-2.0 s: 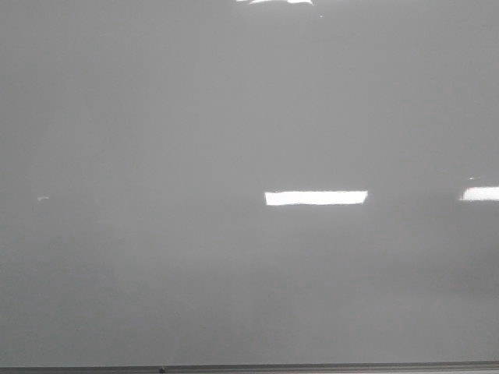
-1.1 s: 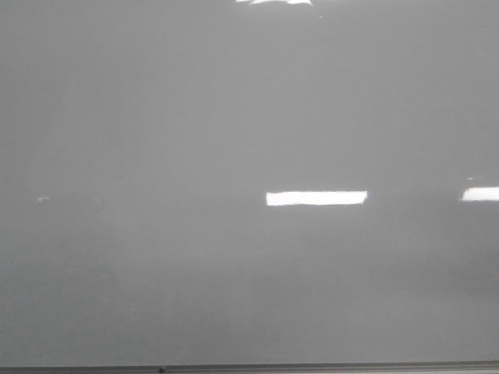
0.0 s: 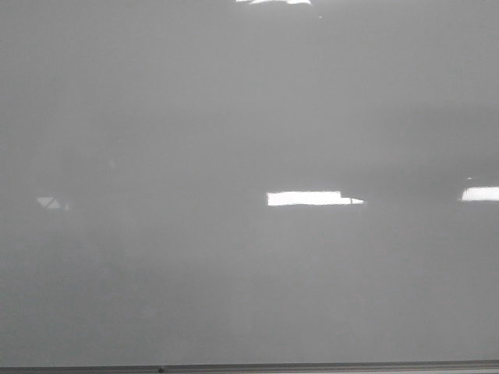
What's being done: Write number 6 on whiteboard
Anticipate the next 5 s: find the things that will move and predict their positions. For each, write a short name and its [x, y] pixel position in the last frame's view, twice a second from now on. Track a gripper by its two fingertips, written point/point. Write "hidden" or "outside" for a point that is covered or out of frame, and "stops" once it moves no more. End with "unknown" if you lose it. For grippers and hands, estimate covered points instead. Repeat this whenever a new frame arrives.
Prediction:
taped whiteboard marker: hidden hidden hidden hidden hidden hidden hidden [131, 141] [156, 127] [161, 94] [158, 94]
left gripper: outside outside outside outside outside outside outside [111, 185]/[112, 150] [144, 174]/[145, 137] [155, 144]/[154, 105] [152, 145]/[151, 105]
right gripper: outside outside outside outside outside outside outside [357, 133]/[361, 79] [203, 140]/[208, 103] [198, 125]/[205, 83] [200, 118]/[206, 77]

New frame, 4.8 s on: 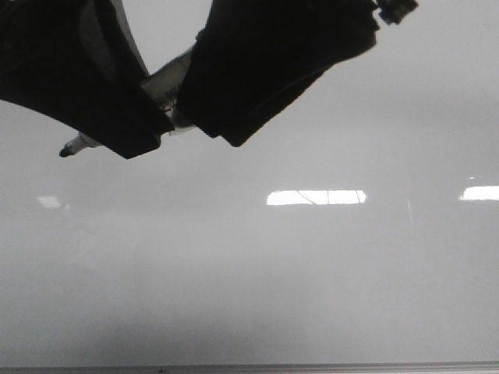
taped whiteboard marker: [160, 90] [156, 100] [182, 108] [307, 79] [400, 52] [321, 42] [287, 53] [266, 133] [248, 137] [235, 122] [200, 123]
left gripper: [155, 140]/[154, 101] [148, 152]/[148, 110] [162, 185]/[162, 86] [139, 142]/[148, 82] [119, 105]/[136, 79] outside outside outside outside outside [77, 171]/[75, 94]
right gripper: [196, 122]/[204, 79] [204, 114]/[209, 74] [233, 128]/[235, 84] [351, 100]/[354, 62] [437, 74]/[440, 42] [344, 58]/[346, 34] [303, 69]/[306, 46] [285, 146]/[284, 122] [270, 148]/[269, 123] [269, 132]/[268, 103] [254, 134]/[253, 93]

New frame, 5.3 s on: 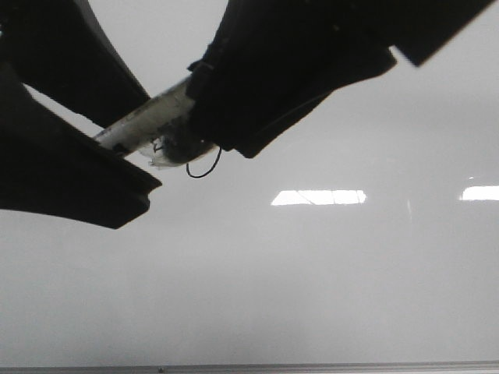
taped whiteboard marker: [150, 125] [149, 126] [113, 121] hidden hidden hidden hidden hidden hidden hidden hidden
left gripper: [144, 201]/[142, 113] [143, 167]/[140, 128] [99, 161]/[95, 129] outside outside outside outside outside outside outside outside
right gripper: [211, 140]/[211, 95] [211, 140]/[211, 95] [323, 88]/[326, 53] outside outside outside outside outside outside outside outside

